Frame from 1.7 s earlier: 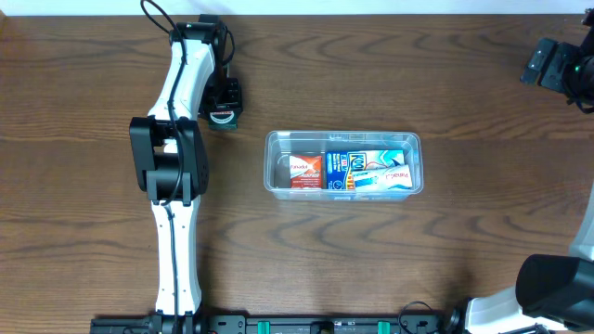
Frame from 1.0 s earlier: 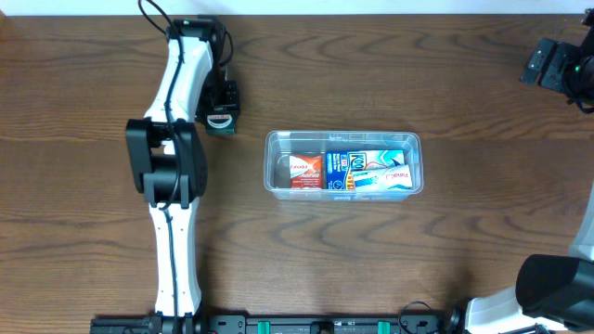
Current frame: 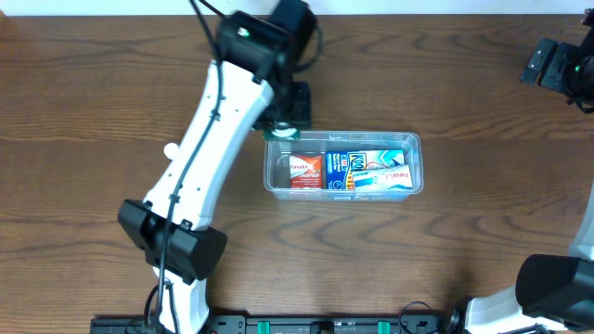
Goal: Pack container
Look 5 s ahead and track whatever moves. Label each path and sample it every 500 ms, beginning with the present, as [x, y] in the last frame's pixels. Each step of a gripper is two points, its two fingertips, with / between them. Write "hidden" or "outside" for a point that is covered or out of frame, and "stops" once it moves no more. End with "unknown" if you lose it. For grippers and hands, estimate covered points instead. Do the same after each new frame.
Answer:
green Zam-Buk box: [283, 125] [299, 149] [312, 169] stops
robot's left gripper: [282, 117]/[314, 117] [309, 156]/[339, 156] [311, 164]/[338, 162] [310, 163]/[337, 162] [309, 161]/[336, 161] [308, 164]/[335, 164] [306, 163]/[338, 163] [304, 148]/[344, 150] [185, 118]/[233, 109] [160, 147]/[203, 133] [169, 156]/[207, 145]

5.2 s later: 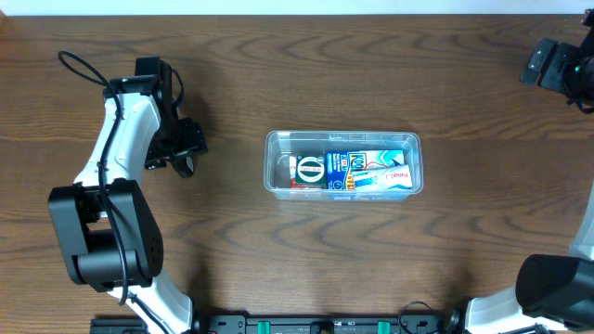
dark bottle with white cap: [180, 160] [182, 160] [185, 164] [183, 151] [225, 150] [267, 150] [280, 155] [281, 167] [280, 173] [278, 173] [275, 173]
robot's left gripper: [172, 150]/[204, 141] [177, 144]/[198, 138] [181, 149]/[192, 146] [183, 132]/[194, 130] [253, 132]/[265, 133] [270, 134]/[282, 134] [290, 137]/[303, 138] [288, 153]/[300, 153] [287, 162]/[298, 162] [282, 164]/[300, 164] [278, 158]/[305, 159]

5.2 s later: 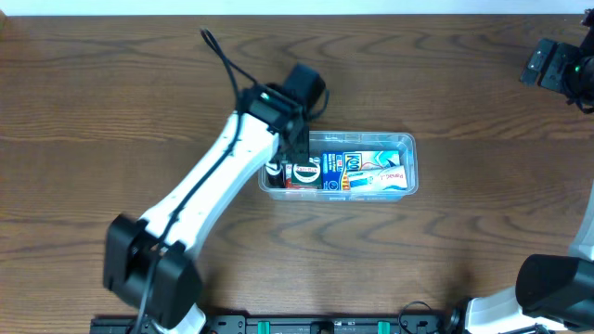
robot's left gripper: [278, 142]/[308, 144] [186, 109]/[259, 122] [54, 244]/[124, 282] [11, 332]/[84, 321] [48, 204]/[107, 178] [94, 190]/[143, 170] [120, 193]/[164, 173] [128, 196]/[170, 176] stops
robot's right gripper: [530, 65]/[583, 84] [530, 65]/[583, 84] [530, 65]/[583, 84] [530, 65]/[583, 84] [530, 65]/[584, 84] [530, 65]/[583, 84] [530, 65]/[583, 84] [530, 65]/[583, 84] [530, 65]/[583, 84] [530, 65]/[583, 84] [521, 54]/[591, 66]

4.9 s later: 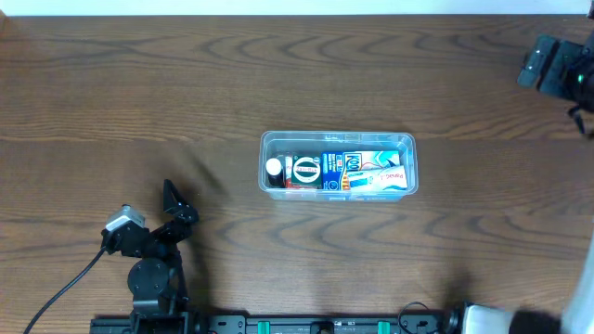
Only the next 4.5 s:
robot's right gripper: [528, 53]/[590, 70] [533, 96]/outside [454, 153]/[517, 140] [426, 185]/[479, 171] [417, 193]/[464, 182] stops

